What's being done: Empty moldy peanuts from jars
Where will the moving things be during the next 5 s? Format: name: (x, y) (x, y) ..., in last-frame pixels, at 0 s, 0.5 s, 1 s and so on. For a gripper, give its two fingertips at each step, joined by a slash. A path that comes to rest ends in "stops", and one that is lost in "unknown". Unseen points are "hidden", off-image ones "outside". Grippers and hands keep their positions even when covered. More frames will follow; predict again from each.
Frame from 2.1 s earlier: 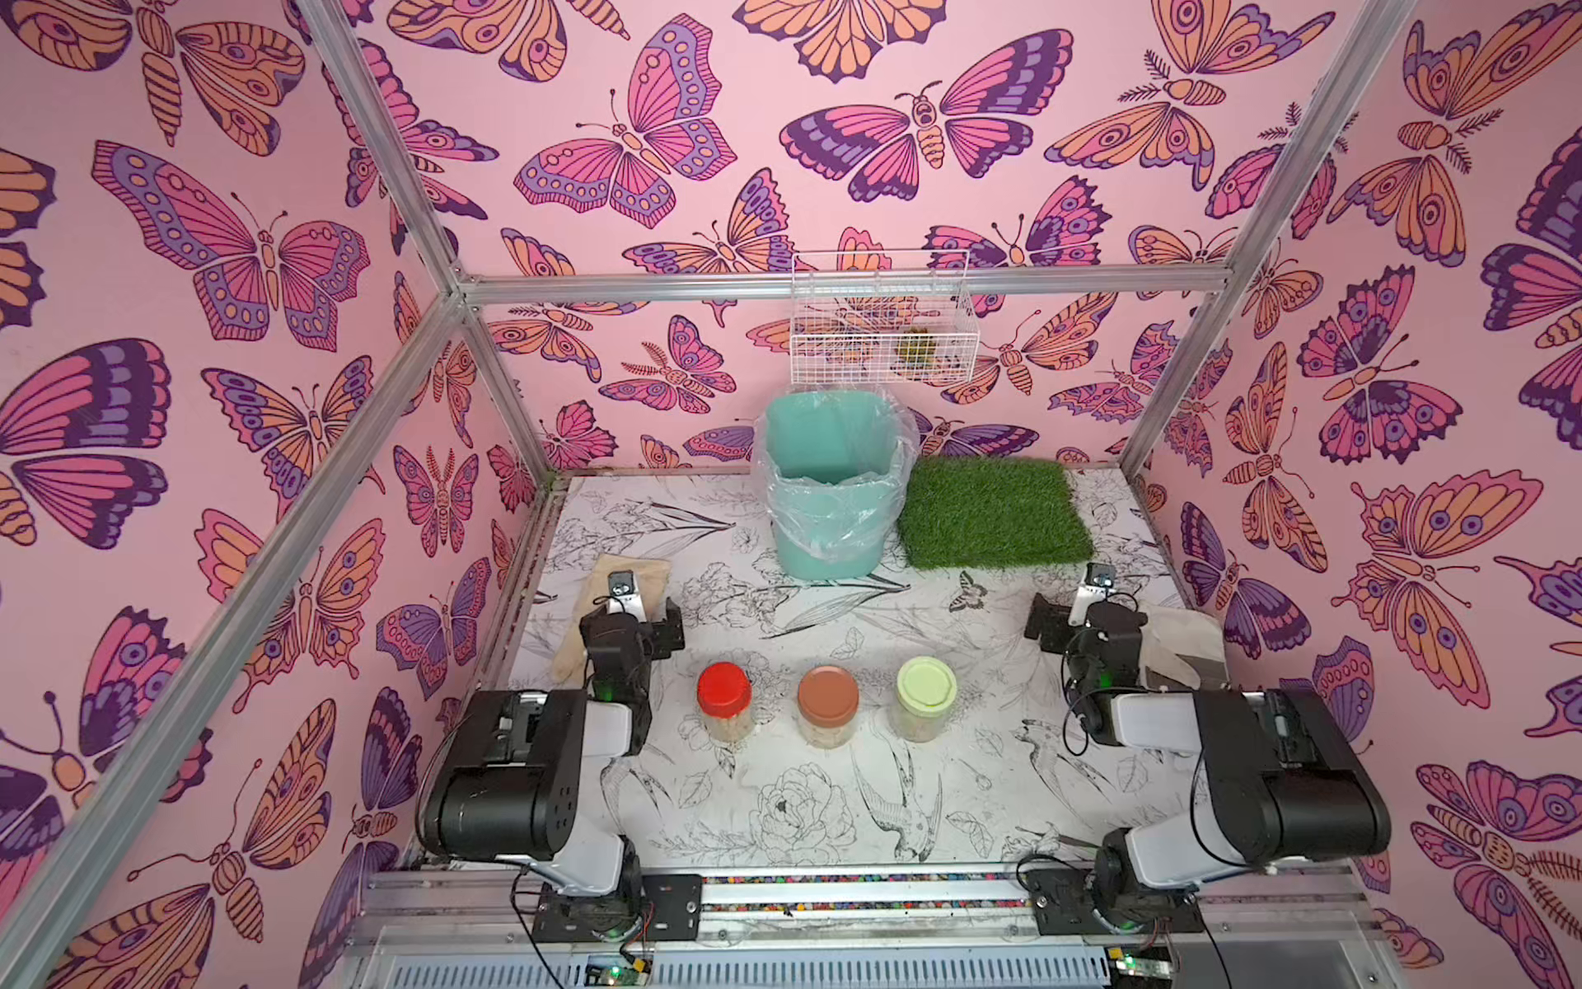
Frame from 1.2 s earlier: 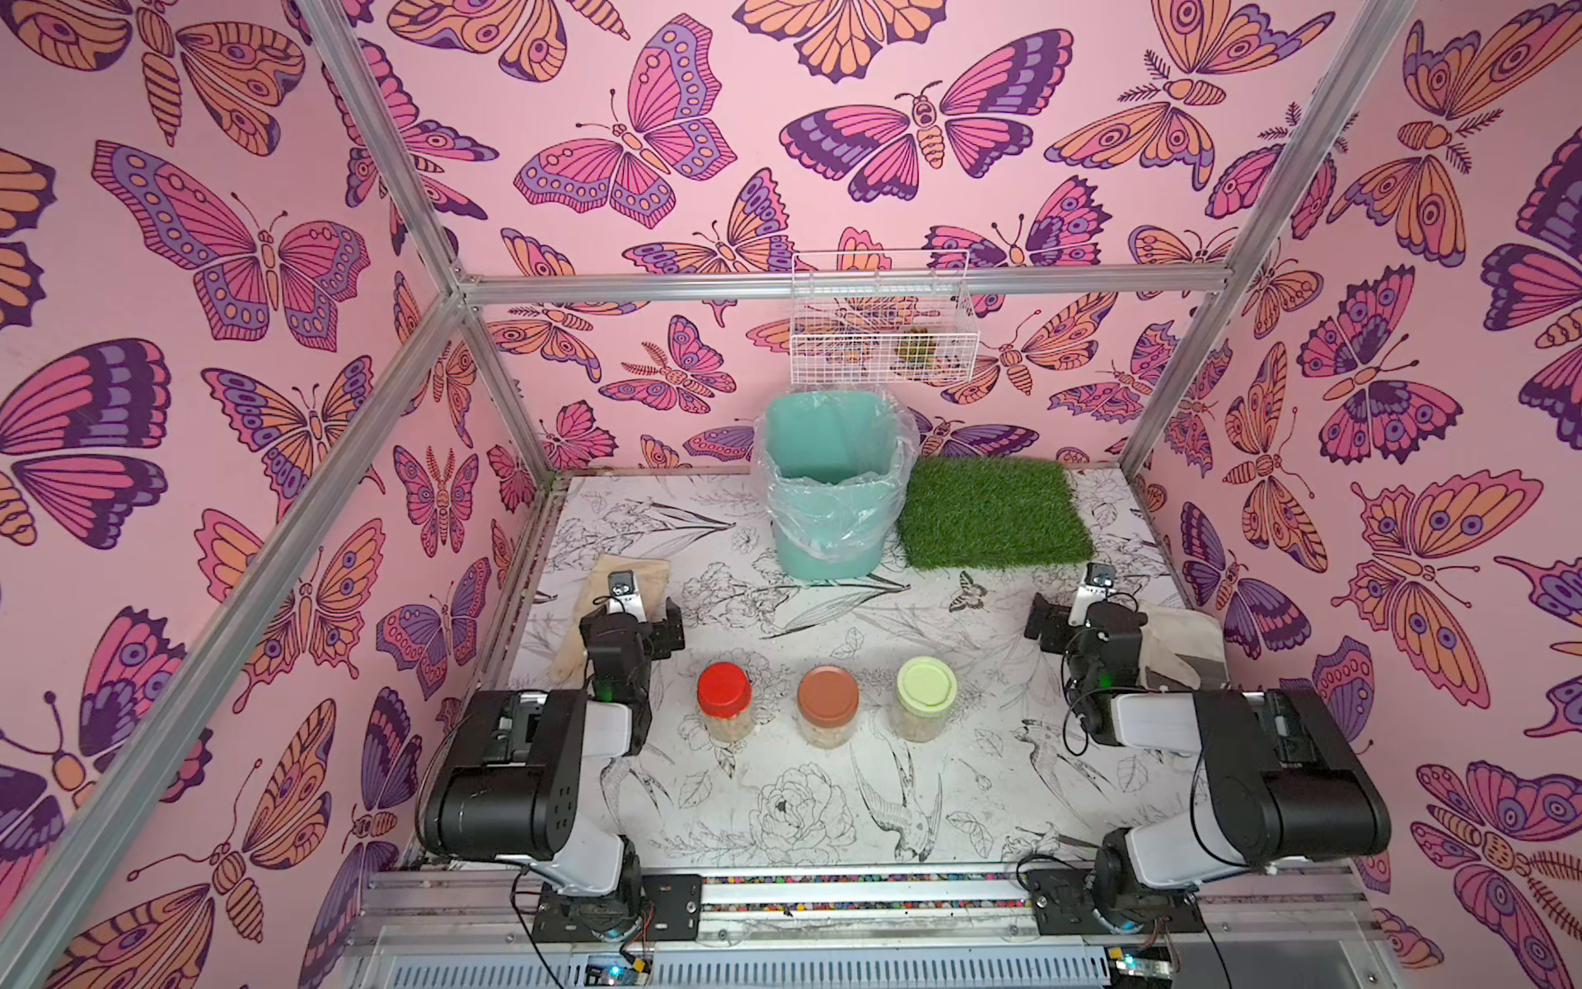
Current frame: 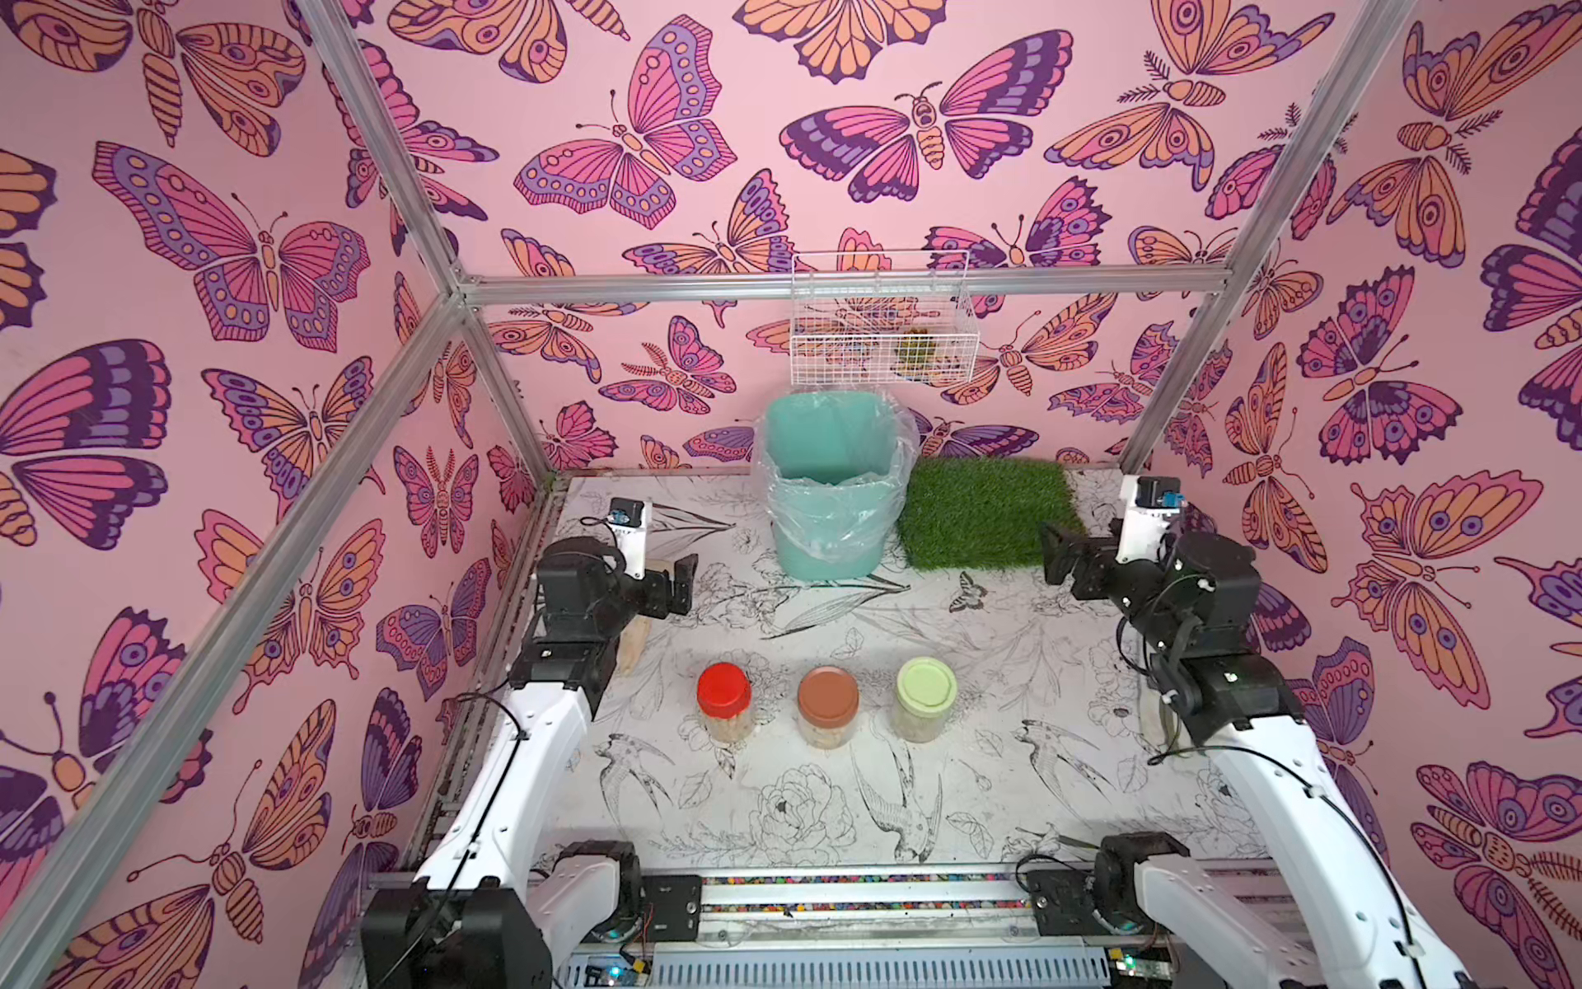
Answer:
clear peanut jar: (727, 710) (727, 710) (727, 710) (727, 710) (727, 710) (727, 710) (727, 709) (733, 695) (776, 632) (842, 568) (838, 563)
red jar lid: (722, 687) (722, 687) (722, 687) (722, 687) (722, 687) hidden hidden hidden (780, 609) (862, 542) (857, 535)
robot's left gripper: (630, 546)/(695, 558) (643, 571)/(702, 578) (612, 587)/(671, 581) (586, 600)/(646, 587) (582, 604)/(642, 588) (582, 604)/(642, 588) (586, 605)/(645, 590) (588, 603)/(647, 588) (608, 554)/(665, 549) (674, 532)/(720, 548) (748, 543)/(788, 582)
robot's right gripper: (1043, 524)/(1109, 521) (906, 604)/(954, 563) (780, 678)/(817, 620) (714, 709)/(749, 649) (699, 712)/(738, 655) (694, 704)/(730, 656) (698, 705)/(729, 664) (704, 701)/(732, 665) (764, 608)/(799, 580) (865, 537)/(901, 523) (866, 536)/(900, 523)

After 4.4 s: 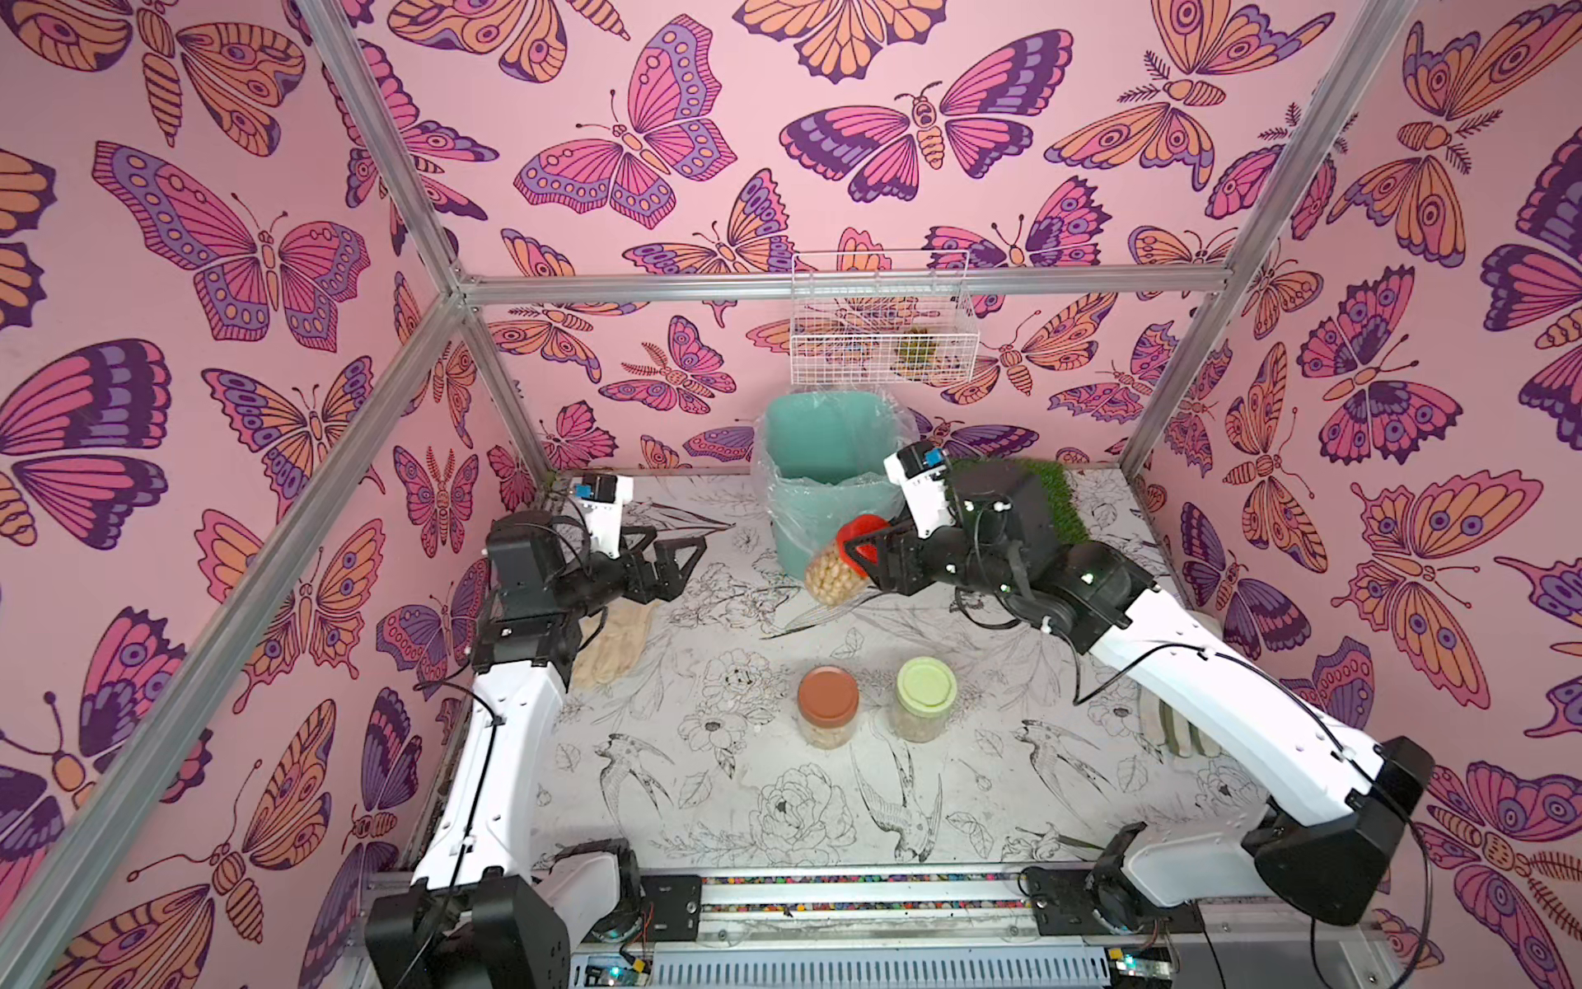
clear peanut jar: (843, 569) (839, 564) (835, 559) (813, 554) (806, 559) (811, 560) (817, 574) stops
red jar lid: (863, 544) (858, 537) (853, 529) (833, 527) (826, 532) (829, 533) (834, 547) stops
robot's left gripper: (656, 532)/(704, 542) (737, 541)/(778, 577) (782, 554)/(820, 601) (793, 545)/(832, 591) (796, 551)/(831, 588) (800, 556)/(831, 590) (809, 569)/(836, 606) (820, 579)/(841, 619) (808, 571)/(833, 608) stops
robot's right gripper: (847, 543)/(883, 527) (871, 541)/(906, 528) (839, 524)/(871, 513) (819, 520)/(847, 513) (810, 524)/(835, 518) (809, 523)/(834, 518) (823, 550)/(838, 531) (836, 567)/(840, 536) (832, 540)/(858, 522) (832, 537)/(879, 531) (808, 536)/(854, 531)

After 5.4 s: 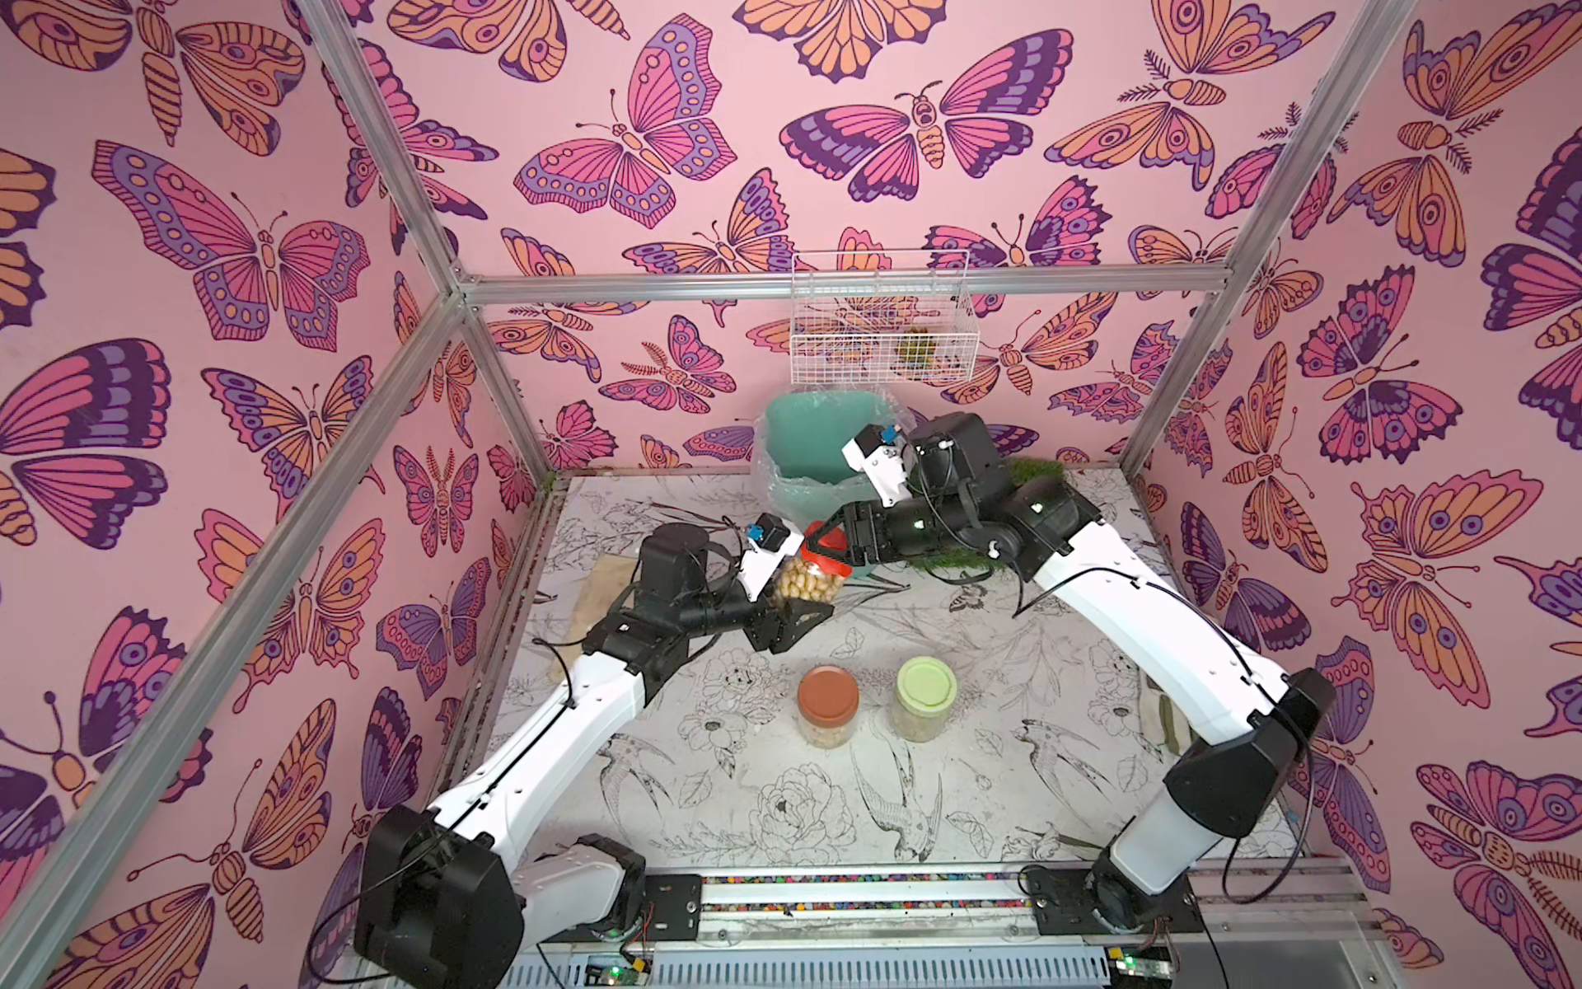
robot's right gripper: (811, 541)/(839, 538) (822, 565)/(838, 542) (829, 586)/(838, 536) (824, 542)/(858, 520) (821, 532)/(866, 533) (811, 544)/(856, 546) (807, 551)/(846, 551) (815, 557)/(840, 547) (827, 578)/(835, 544) (826, 584)/(835, 539) (824, 549)/(858, 522)

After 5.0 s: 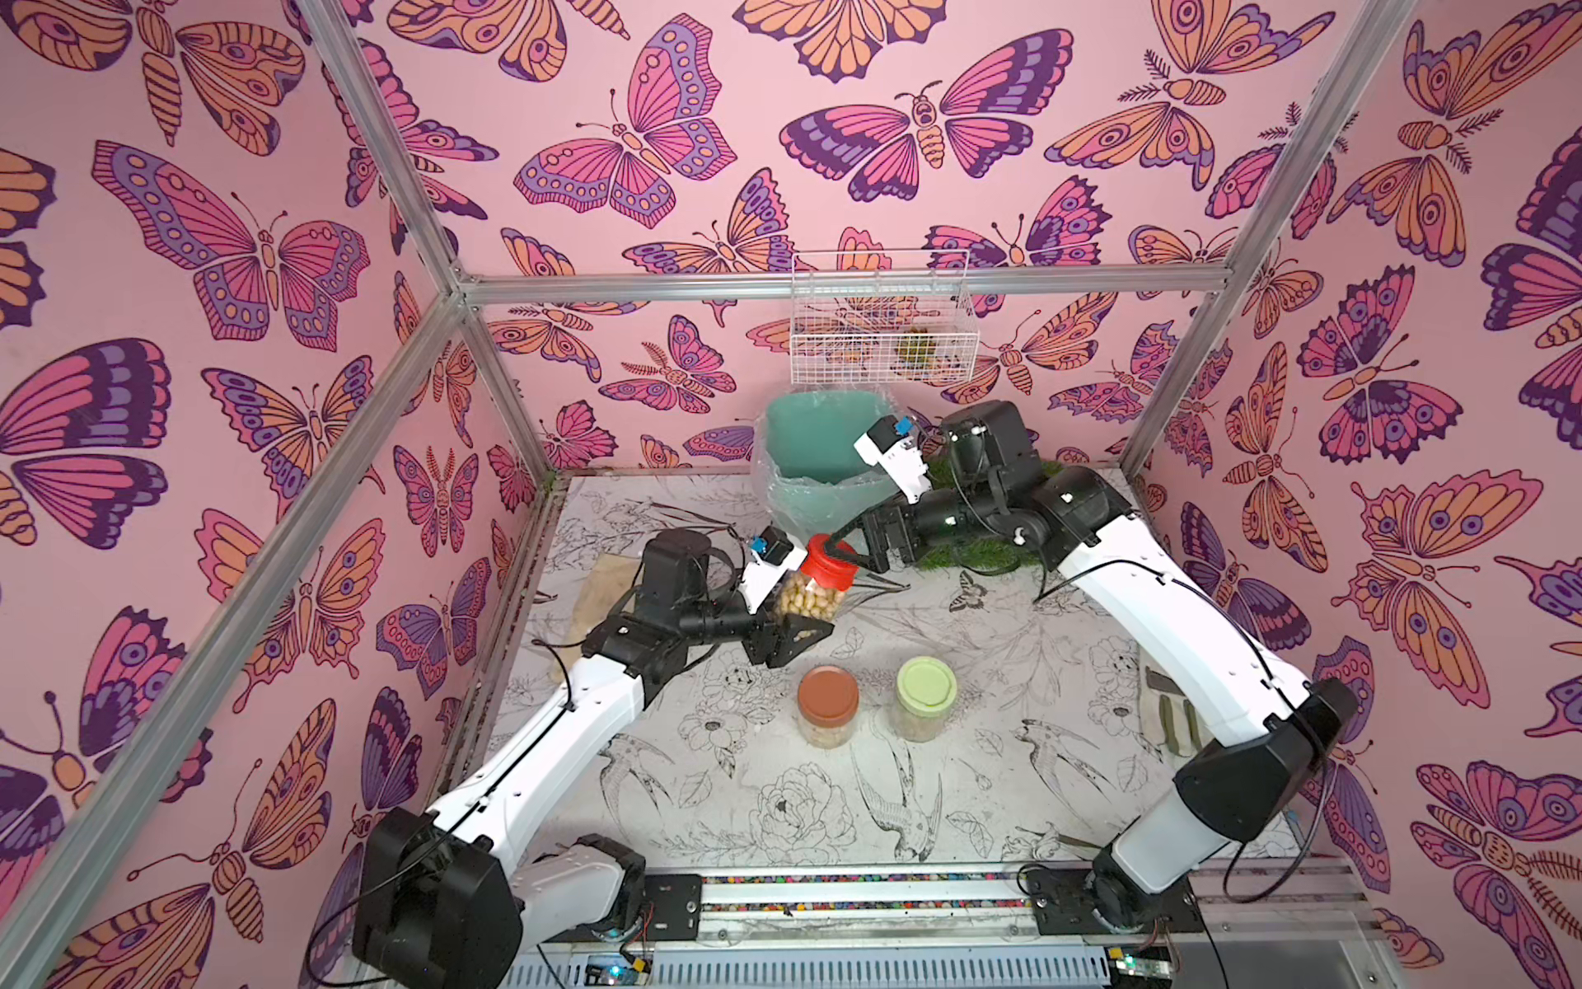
clear peanut jar: (813, 591) (813, 589) (813, 590) (813, 591) (814, 590) (816, 588) (815, 592) (808, 590) (769, 567) (710, 560) (666, 564)
red jar lid: (831, 564) (829, 564) (828, 564) (828, 564) (830, 563) (835, 561) (837, 560) (840, 556) (840, 606) (790, 699) (755, 766)
robot's left gripper: (808, 590)/(831, 628) (807, 590)/(831, 627) (807, 590)/(831, 627) (806, 590)/(831, 627) (807, 591)/(831, 627) (811, 591)/(833, 628) (813, 597)/(834, 634) (807, 593)/(831, 629) (759, 566)/(794, 592) (676, 554)/(719, 568) (639, 581)/(684, 587)
robot's right gripper: (825, 546)/(861, 522) (822, 540)/(864, 533) (816, 547)/(856, 540) (812, 551)/(848, 544) (811, 559)/(843, 552) (820, 561)/(842, 549) (837, 573)/(845, 540) (842, 560)/(850, 526) (848, 613)/(857, 565) (781, 742)/(787, 690) (754, 799)/(754, 749)

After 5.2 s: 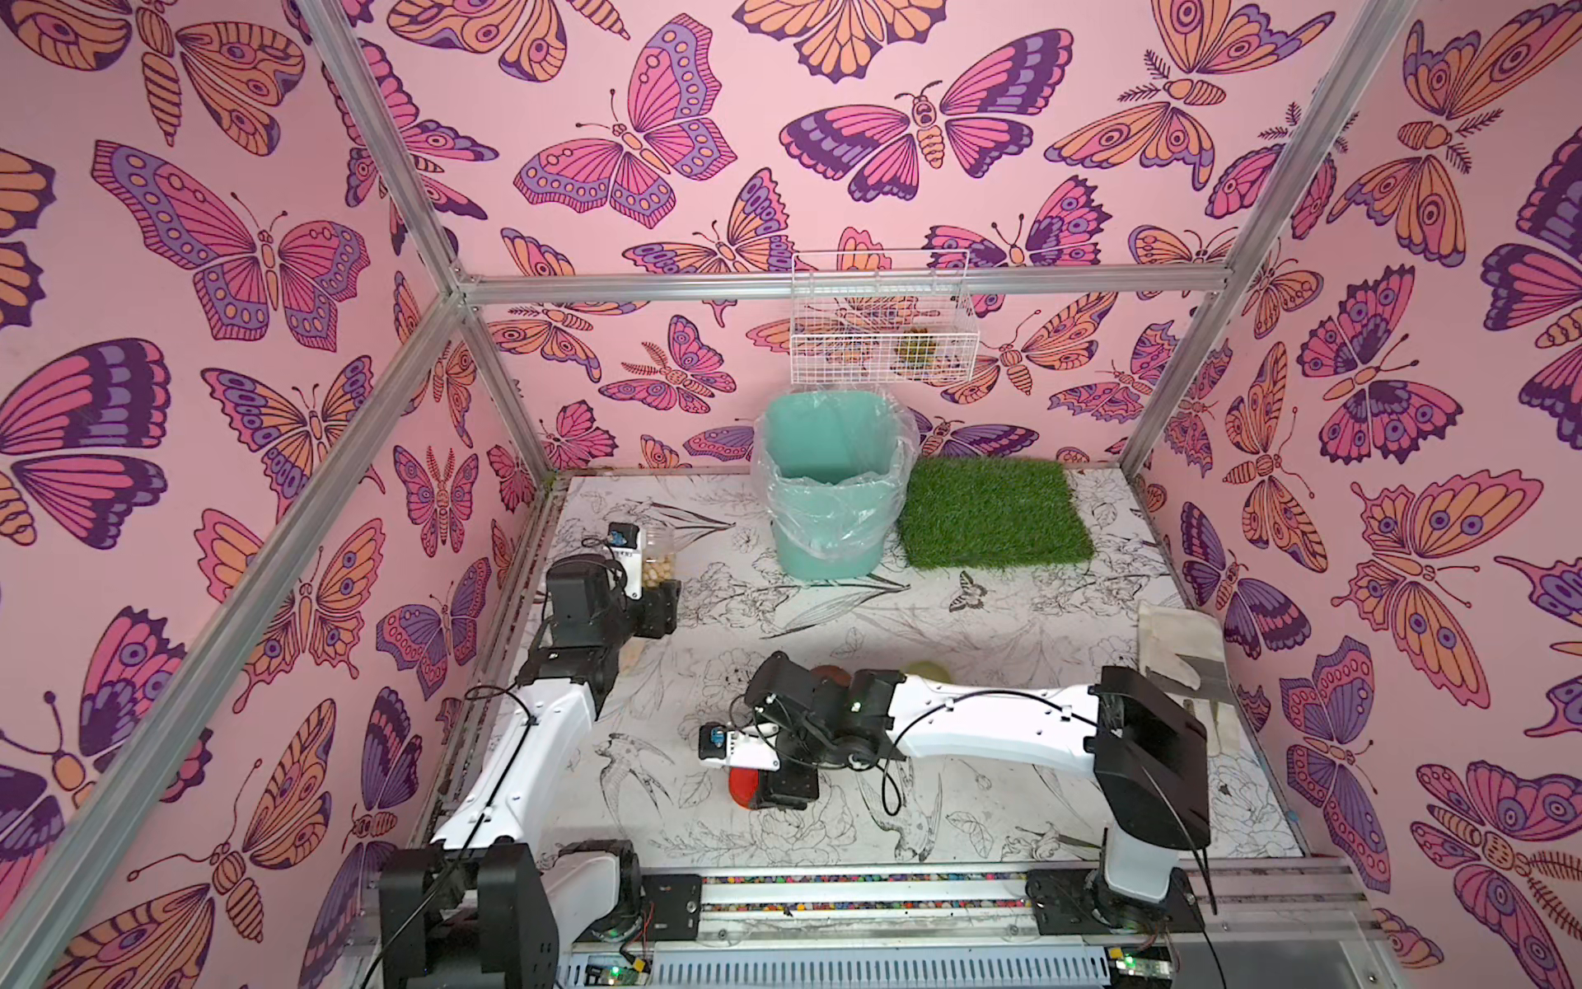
clear peanut jar: (655, 566) (653, 569) (653, 569) (654, 567) (655, 566) (667, 547) (691, 497) (738, 469) (779, 443) (813, 438) (827, 438)
robot's left gripper: (631, 581)/(677, 586) (628, 584)/(674, 587) (629, 584)/(675, 588) (631, 582)/(677, 586) (634, 581)/(679, 585) (649, 545)/(694, 559) (671, 492)/(713, 521) (714, 455)/(749, 495) (748, 421)/(775, 465) (786, 405)/(795, 454) (800, 396)/(789, 441)
robot's right gripper: (750, 804)/(749, 755) (742, 812)/(741, 765) (741, 804)/(743, 757) (739, 811)/(745, 745) (727, 770)/(743, 701) (765, 641)/(808, 583) (857, 580)/(908, 551) (873, 588)/(921, 568) (882, 599)/(929, 581) stops

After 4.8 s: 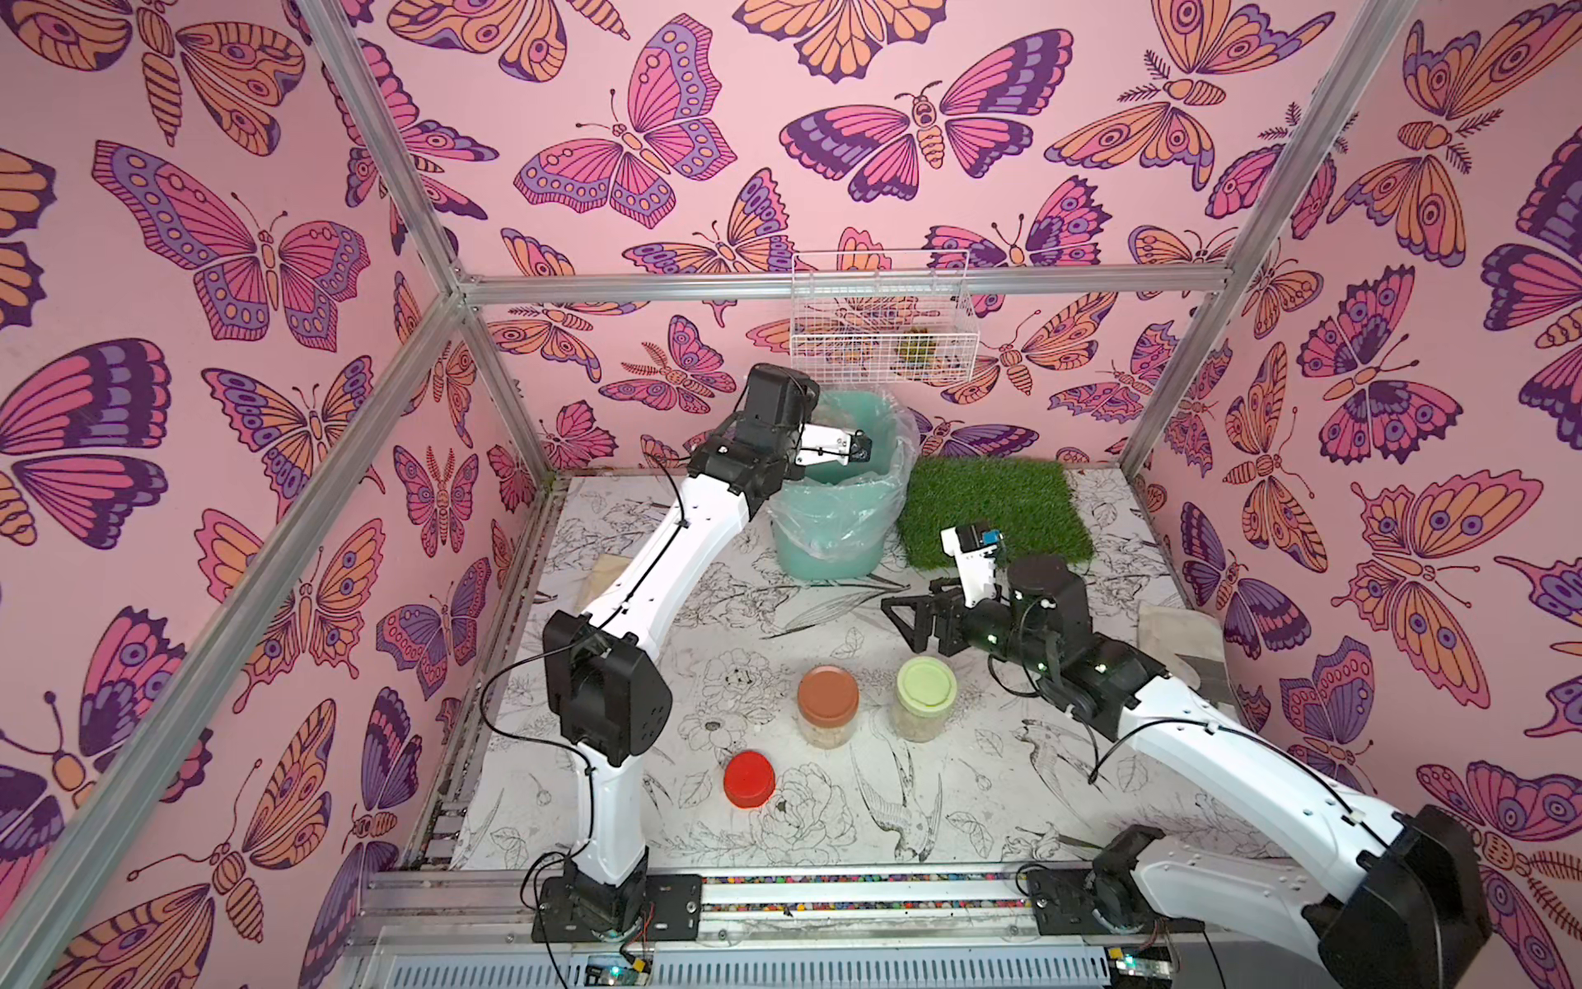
clear peanut jar: (826, 438) (829, 439) (831, 447) (830, 449) (824, 445) (809, 445) (799, 482) (803, 537) (806, 565) (810, 575) (815, 581)
robot's left gripper: (797, 399)/(792, 448) (804, 382)/(783, 424) (812, 382)/(786, 421) (811, 387)/(783, 424) (810, 386)/(789, 427) (796, 388)/(801, 440) (775, 453)/(793, 504) (785, 523)/(799, 577) (788, 550)/(801, 605) (786, 566)/(800, 620) (784, 569)/(798, 623)
robot's right gripper: (885, 603)/(929, 585) (887, 603)/(931, 586) (885, 607)/(928, 590) (885, 611)/(928, 594) (883, 610)/(925, 593) (889, 601)/(930, 583) (904, 556)/(944, 537) (875, 545)/(905, 527) (839, 570)/(863, 553) (820, 583)/(833, 573) (829, 576)/(830, 576)

